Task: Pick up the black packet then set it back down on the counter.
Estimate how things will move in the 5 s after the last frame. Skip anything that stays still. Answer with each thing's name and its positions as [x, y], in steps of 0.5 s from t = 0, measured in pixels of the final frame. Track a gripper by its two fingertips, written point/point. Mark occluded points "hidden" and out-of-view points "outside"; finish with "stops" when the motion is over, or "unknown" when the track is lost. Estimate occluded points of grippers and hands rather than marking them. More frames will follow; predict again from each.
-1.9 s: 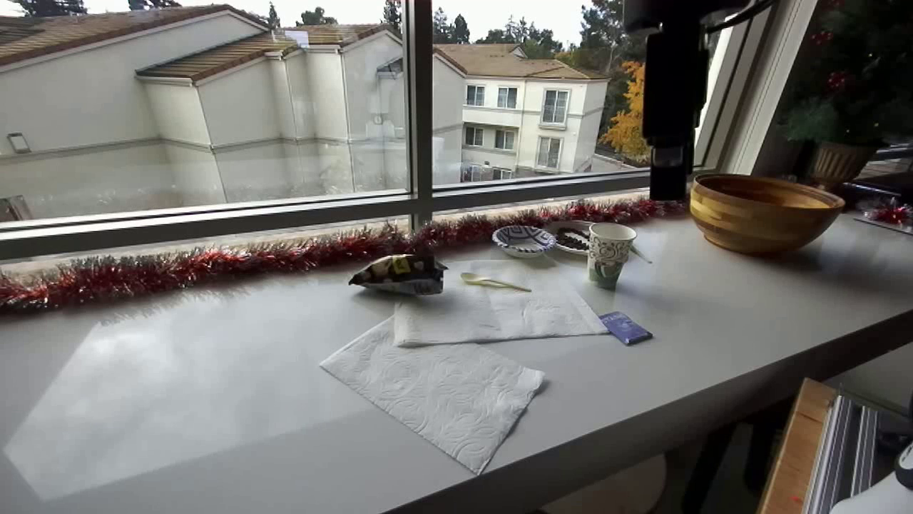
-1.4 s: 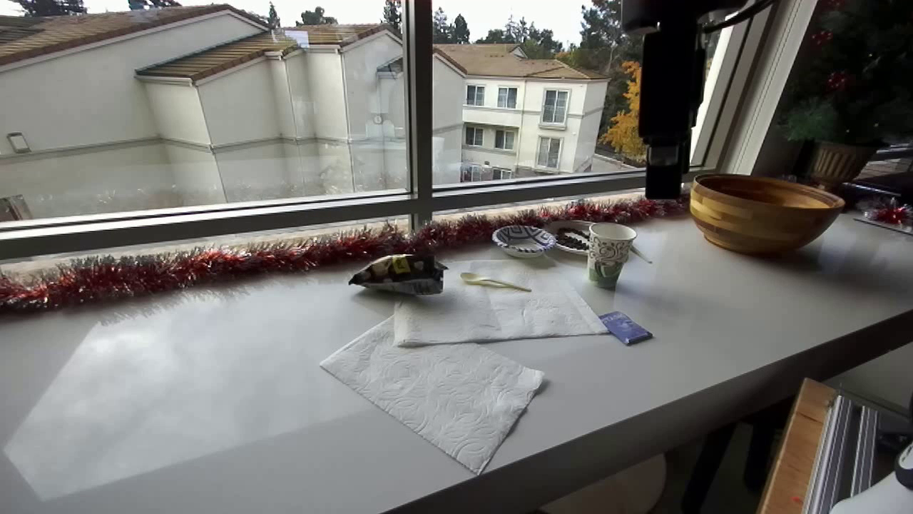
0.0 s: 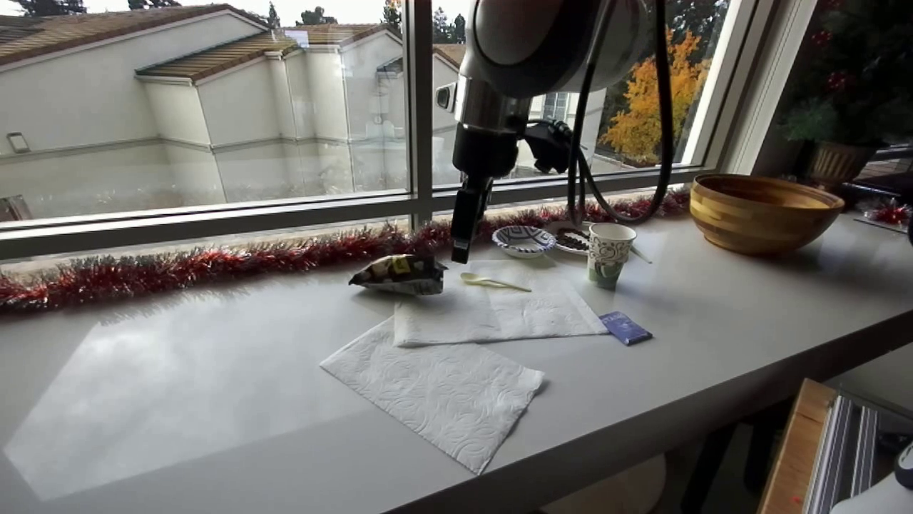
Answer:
gripper: [472, 233]/[460, 260] [451, 255]/[438, 281] [443, 255]/[429, 281] [448, 275]/[428, 298] [452, 279]/[431, 299] [445, 280]/[427, 300] [435, 280]/[419, 300] [433, 276]/[418, 296] [434, 270]/[418, 289] [423, 278]/[417, 288] [411, 290]/[411, 291]

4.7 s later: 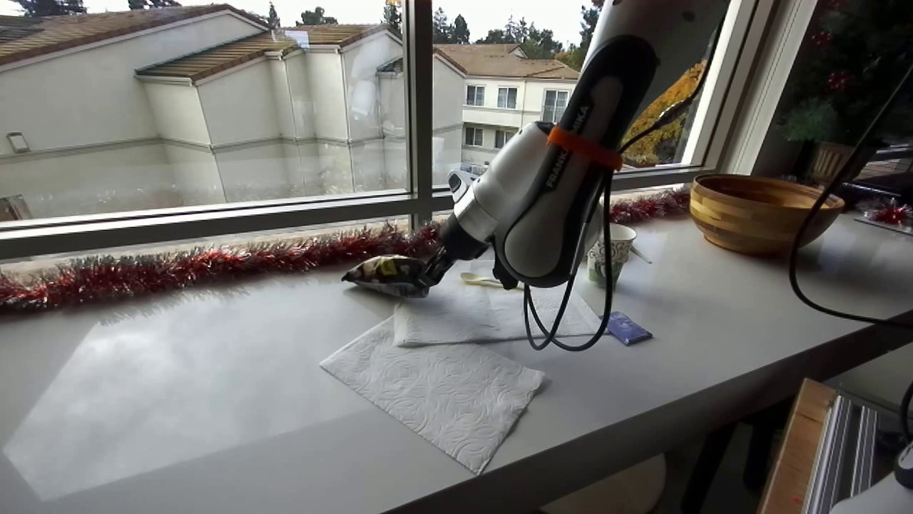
black snack packet: [389, 276] [386, 284] [383, 291] [391, 291] [415, 307] stops
gripper: [419, 283]/[416, 287] [407, 293]/[406, 294] [400, 312]/[400, 313] [419, 283]/[418, 284] [450, 248]/[450, 248] [468, 235]/[469, 234] [485, 276]/[485, 277] [489, 294]/[487, 302] [468, 321]/[464, 332] [460, 310]/[453, 325] [458, 303]/[451, 321]

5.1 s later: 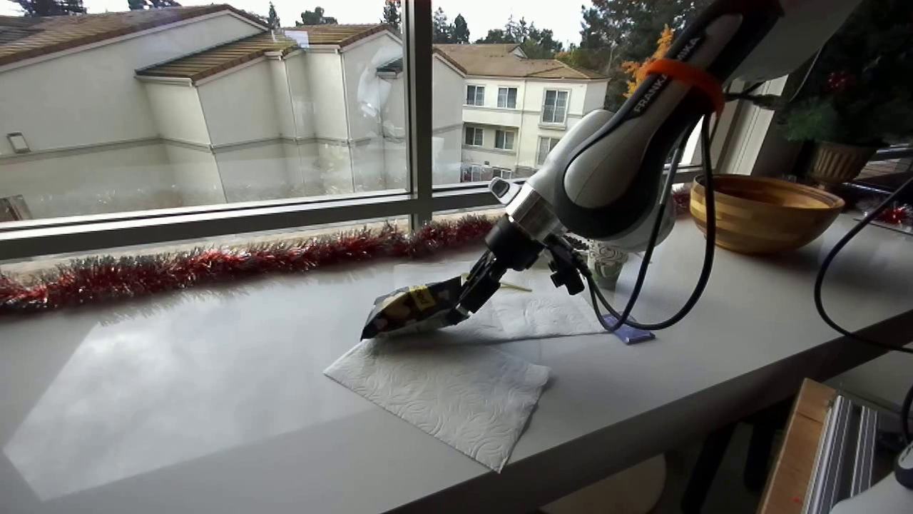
black snack packet: [418, 308] [416, 308] [414, 308] [411, 308] [411, 309] [427, 298] [449, 275] [455, 249] [424, 233] [399, 238] [387, 240]
gripper: [458, 302]/[451, 321] [453, 292]/[448, 313] [448, 295]/[445, 314] [444, 303]/[443, 305] [438, 309]/[438, 310] [455, 285]/[455, 285] [479, 242]/[479, 241] [484, 197]/[485, 196] [450, 193]/[450, 192] [418, 208]/[418, 208] [398, 211]/[398, 211]

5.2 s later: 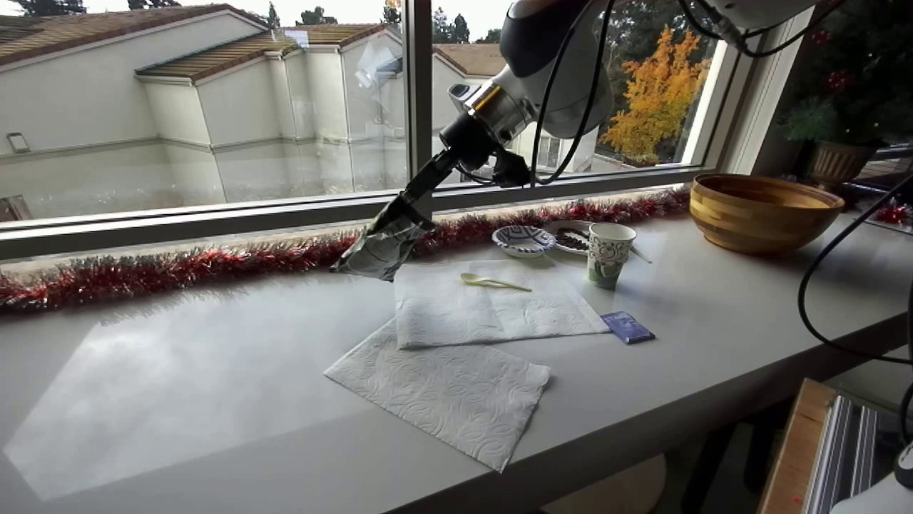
black snack packet: [384, 240] [387, 239] [401, 233] [419, 226] [431, 222] [434, 221] [434, 226] [416, 233] [382, 234] [365, 245] [371, 263]
gripper: [396, 214]/[396, 214] [398, 212]/[398, 212] [410, 206]/[410, 206] [422, 197]/[423, 197] [440, 196]/[440, 196] [437, 191]/[437, 192] [433, 198]/[433, 198] [416, 204]/[416, 204] [372, 189]/[372, 190] [369, 217]/[369, 217] [388, 243]/[388, 244]

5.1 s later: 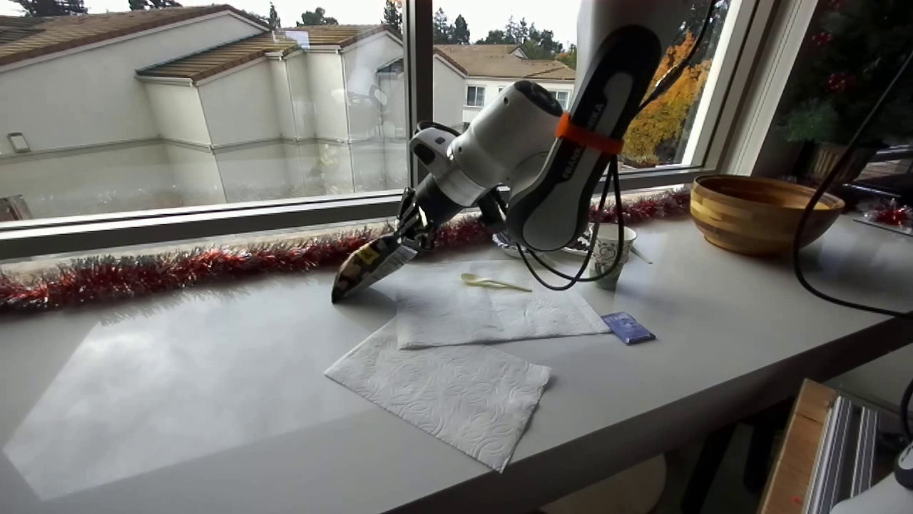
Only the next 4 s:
black snack packet: [372, 266] [382, 273] [387, 277] [391, 277] [397, 274] stops
gripper: [391, 245]/[391, 246] [412, 266]/[412, 267] [419, 292]/[419, 292] [422, 289]/[423, 290] [430, 270]/[432, 277] [434, 250]/[439, 268] [452, 228]/[455, 247] [456, 197]/[455, 217] [458, 200]/[457, 220]

